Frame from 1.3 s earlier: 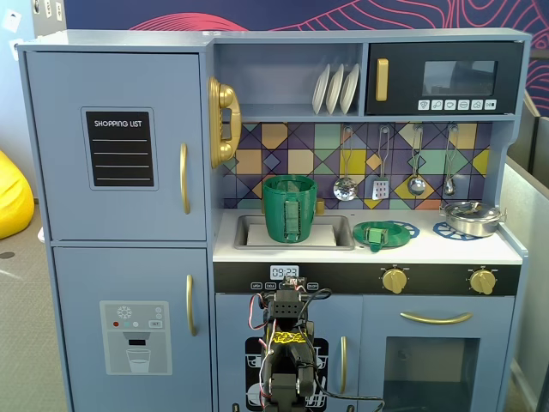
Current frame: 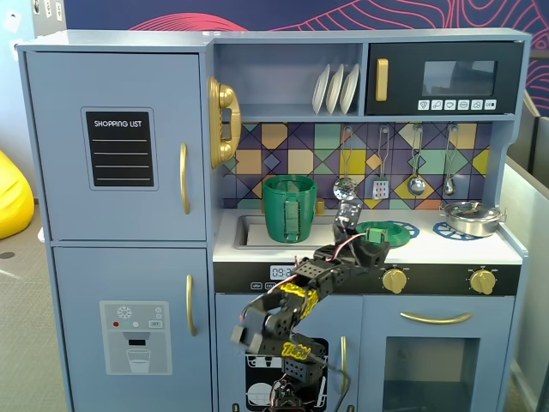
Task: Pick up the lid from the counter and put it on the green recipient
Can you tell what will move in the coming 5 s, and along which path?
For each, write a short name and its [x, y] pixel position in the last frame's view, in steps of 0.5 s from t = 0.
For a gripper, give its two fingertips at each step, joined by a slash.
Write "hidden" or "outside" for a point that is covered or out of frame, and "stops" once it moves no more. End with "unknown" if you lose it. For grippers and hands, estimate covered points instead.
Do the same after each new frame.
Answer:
green plastic lid: [382, 234] [382, 234] [383, 234] [359, 196] [324, 170] [293, 169] [291, 177] stops
black robot gripper: [358, 241]/[385, 240] [366, 234]/[392, 236] [373, 234]/[385, 235] [351, 194]/[363, 195] [318, 167]/[331, 168] [288, 166]/[302, 166] [287, 173]/[303, 173] [286, 180]/[306, 180] [286, 189]/[311, 190] [287, 230]/[306, 231] [289, 281]/[297, 281]

